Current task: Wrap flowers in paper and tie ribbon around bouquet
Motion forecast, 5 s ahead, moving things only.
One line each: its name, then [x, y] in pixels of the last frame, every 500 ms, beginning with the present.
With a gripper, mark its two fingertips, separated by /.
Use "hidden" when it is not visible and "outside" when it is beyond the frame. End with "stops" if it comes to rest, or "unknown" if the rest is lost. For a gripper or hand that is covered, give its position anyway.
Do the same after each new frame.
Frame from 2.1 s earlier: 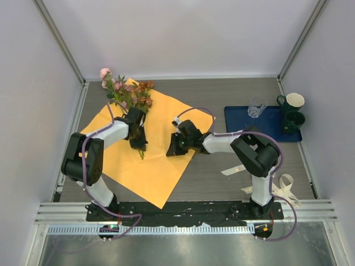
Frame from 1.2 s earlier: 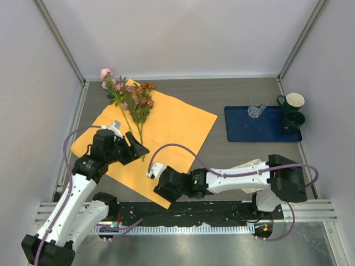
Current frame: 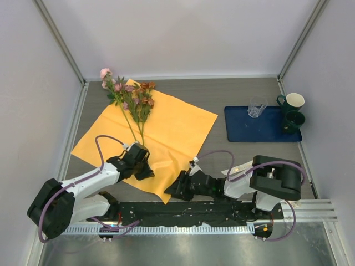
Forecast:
orange wrapping paper: [146, 140] [147, 140] [147, 140] [146, 139] [146, 139] [141, 128] [141, 123] [143, 126] [143, 127] [143, 129] [145, 130]
rust-brown flower stem: [144, 104] [144, 104] [144, 104] [144, 104] [144, 104] [141, 100] [139, 97] [139, 97] [140, 98] [140, 98] [143, 99]
robot's left gripper: [153, 174]/[153, 174] [153, 174]/[153, 174] [153, 174]/[153, 174] [151, 175]/[151, 175] [146, 172]/[148, 171] [137, 153]/[147, 149] [133, 148]/[143, 143] [131, 144]/[139, 136] [126, 139]/[135, 129] [129, 137]/[138, 127] [134, 136]/[142, 126]
robot's right gripper: [165, 192]/[171, 195] [179, 176]/[188, 181] [182, 165]/[190, 169] [169, 184]/[177, 187] [170, 188]/[170, 188] [158, 154]/[158, 154] [160, 154]/[160, 154] [165, 169]/[170, 171] [166, 183]/[167, 184] [164, 190]/[164, 190] [162, 193]/[162, 193]

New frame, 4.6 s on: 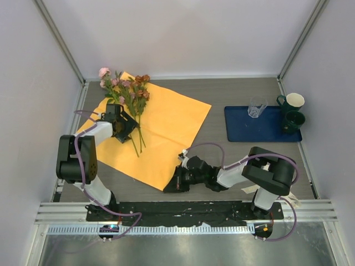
orange wrapping paper: [143, 130] [145, 130] [148, 130] [147, 128] [144, 124] [143, 123] [141, 122] [139, 121] [141, 120] stops
mauve flower stem: [128, 101] [132, 100] [135, 100] stops
rust-brown flower stem: [140, 99] [144, 99] [148, 99] stops
robot's left gripper: [131, 137]/[139, 127] [135, 136]/[143, 126] [140, 135]/[149, 125] [128, 144]/[137, 135] [125, 149]/[134, 140] [124, 150]/[133, 141] [126, 151]/[134, 143] [129, 155]/[136, 147] [132, 154]/[138, 146] [137, 150]/[141, 143] [136, 150]/[139, 146]
robot's right gripper: [164, 191]/[164, 191] [162, 194]/[162, 194] [162, 194]/[162, 194] [155, 178]/[155, 178] [151, 151]/[151, 151] [150, 134]/[150, 134] [147, 128]/[147, 128] [144, 122]/[144, 122] [140, 121]/[140, 121] [137, 121]/[137, 121] [140, 122]/[141, 122]

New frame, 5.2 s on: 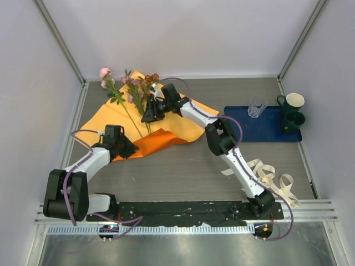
robot's right gripper: [142, 122]/[147, 122] [166, 111]/[178, 109] [179, 148]/[190, 142] [180, 144]/[189, 133] [184, 141]/[185, 140] [182, 144]/[186, 141] [164, 125]/[171, 121] [160, 129]/[169, 130] [157, 126]/[158, 127] [145, 117]/[145, 117] [142, 117]/[142, 117]

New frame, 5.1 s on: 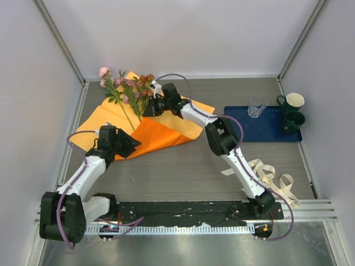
robot's right gripper: [143, 116]/[143, 116] [142, 115]/[143, 115] [160, 114]/[167, 114] [153, 128]/[157, 127] [142, 122]/[142, 122] [143, 124]/[143, 124] [141, 121]/[141, 121] [142, 122]/[147, 120] [151, 117]/[157, 114] [147, 142]/[147, 142] [162, 135]/[162, 135]

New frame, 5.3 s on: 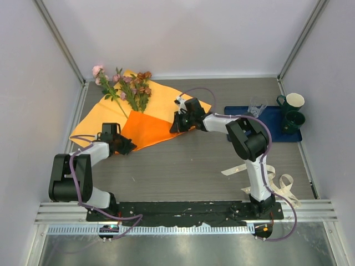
robot's left gripper: [135, 146]/[135, 146] [135, 146]/[135, 146] [134, 148]/[134, 148] [130, 151]/[130, 151] [123, 157]/[123, 156] [108, 168]/[108, 168] [120, 160]/[121, 158] [115, 157]/[115, 157] [109, 163]/[109, 163] [107, 148]/[108, 146] [129, 142]/[129, 142]
robot's right gripper: [171, 131]/[171, 131] [174, 125]/[180, 125] [158, 142]/[158, 142] [158, 140]/[158, 140] [156, 137]/[156, 137] stops

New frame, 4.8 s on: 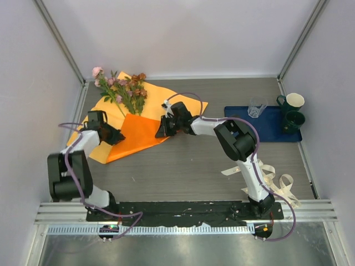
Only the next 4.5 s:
robot's left gripper: [124, 138]/[124, 137] [129, 142]/[129, 142] [128, 143]/[128, 143] [123, 148]/[127, 142] [123, 153]/[124, 150] [122, 154]/[123, 151] [112, 165]/[114, 154] [112, 166]/[112, 159] [110, 162]/[110, 158] [108, 153]/[108, 153]
robot's right gripper: [157, 136]/[157, 136] [146, 137]/[148, 136] [137, 144]/[137, 144] [136, 145]/[136, 145] [136, 145]/[137, 145] [134, 147]/[134, 147] stops

